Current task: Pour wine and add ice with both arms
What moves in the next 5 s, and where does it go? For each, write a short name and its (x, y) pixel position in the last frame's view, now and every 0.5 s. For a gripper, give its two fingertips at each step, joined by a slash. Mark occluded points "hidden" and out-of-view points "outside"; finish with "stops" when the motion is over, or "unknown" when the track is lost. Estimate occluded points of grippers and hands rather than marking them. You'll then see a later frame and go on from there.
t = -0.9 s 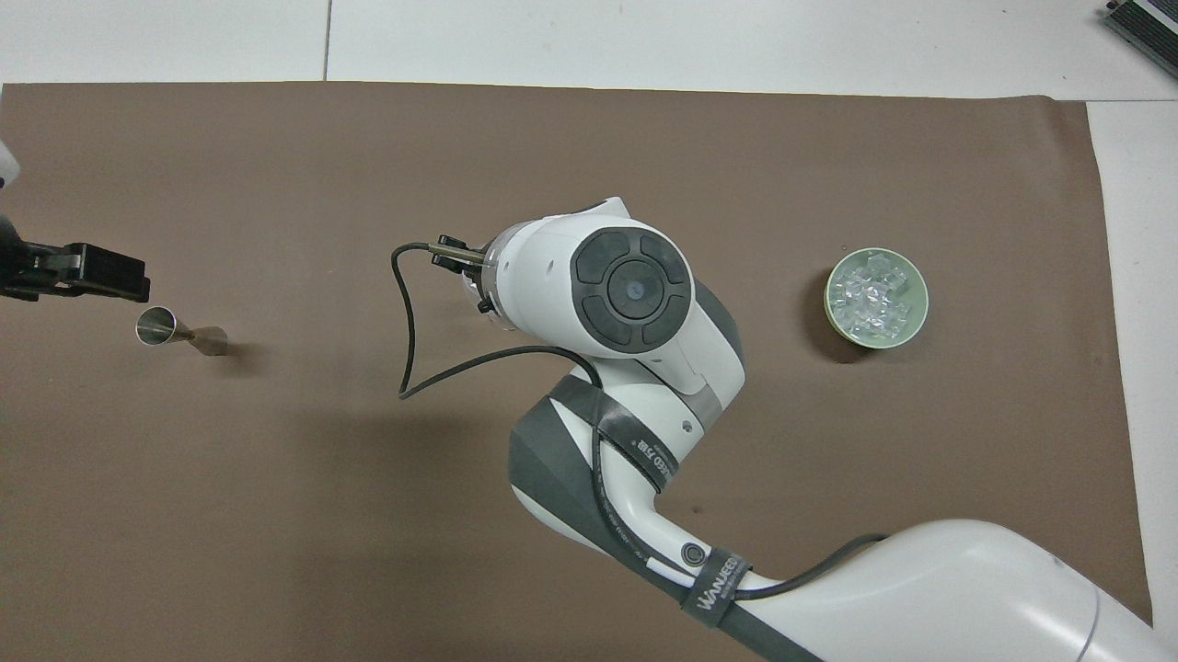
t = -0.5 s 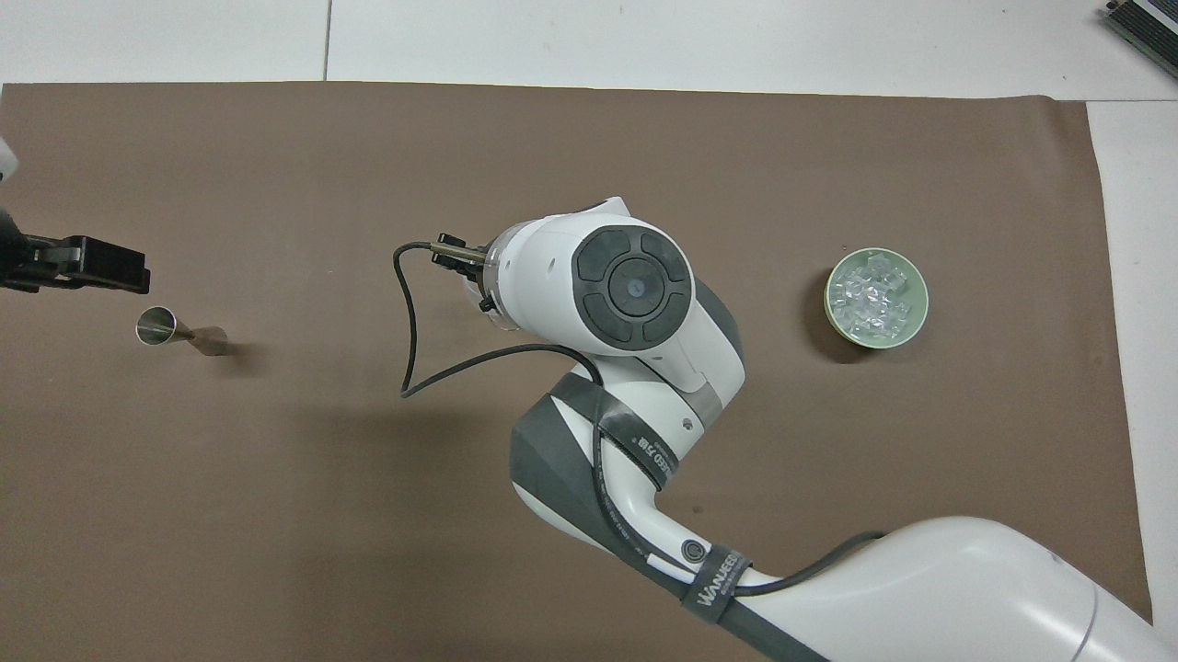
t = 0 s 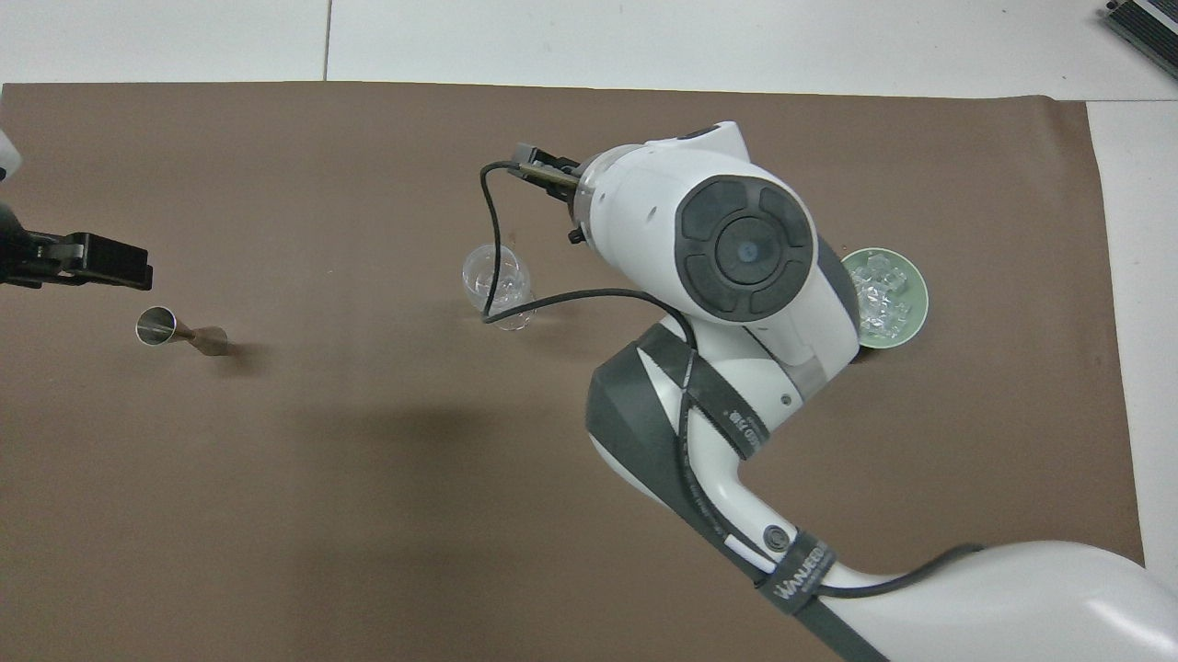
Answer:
robot's right gripper: (616, 203)/(538, 170) (805, 176)/(720, 148) (997, 222)/(899, 195) (1137, 277)/(1028, 259) (1166, 304)/(1062, 287) (1162, 314)/(1059, 301) (1163, 316)/(1059, 304) (1161, 316)/(1057, 304) (1160, 316)/(1057, 304) outside/(1078, 304) outside/(1095, 304)

